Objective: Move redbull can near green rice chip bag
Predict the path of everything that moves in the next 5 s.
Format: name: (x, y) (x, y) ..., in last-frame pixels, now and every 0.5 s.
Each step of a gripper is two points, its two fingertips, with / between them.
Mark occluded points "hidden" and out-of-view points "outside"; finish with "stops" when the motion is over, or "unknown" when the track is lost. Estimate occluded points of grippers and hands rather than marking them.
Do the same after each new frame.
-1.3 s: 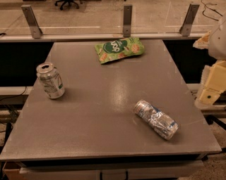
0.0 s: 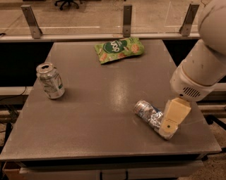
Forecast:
silver and blue Red Bull can: (156, 120) (156, 120) (155, 118) (156, 111) (158, 102) (161, 94) (157, 82) (149, 75) (143, 69) (139, 64) (137, 61)
beige robot gripper: (164, 136)/(180, 79) (158, 139)/(174, 91) (155, 133)/(165, 111) (158, 123)/(164, 108) (160, 114)/(166, 99) (162, 105)/(168, 90) (159, 92)/(164, 79) (150, 84)/(155, 71) (143, 77)/(148, 65) (138, 72)/(143, 60) (136, 69)/(142, 58)

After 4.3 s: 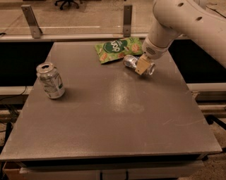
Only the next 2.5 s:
silver and blue Red Bull can: (139, 65) (138, 62) (137, 59) (139, 62) stops
beige robot gripper: (138, 73)/(144, 61) (137, 70)/(142, 59) (135, 67)/(141, 56) (131, 70)/(145, 47) (136, 70)/(152, 40) (162, 66)/(178, 36)

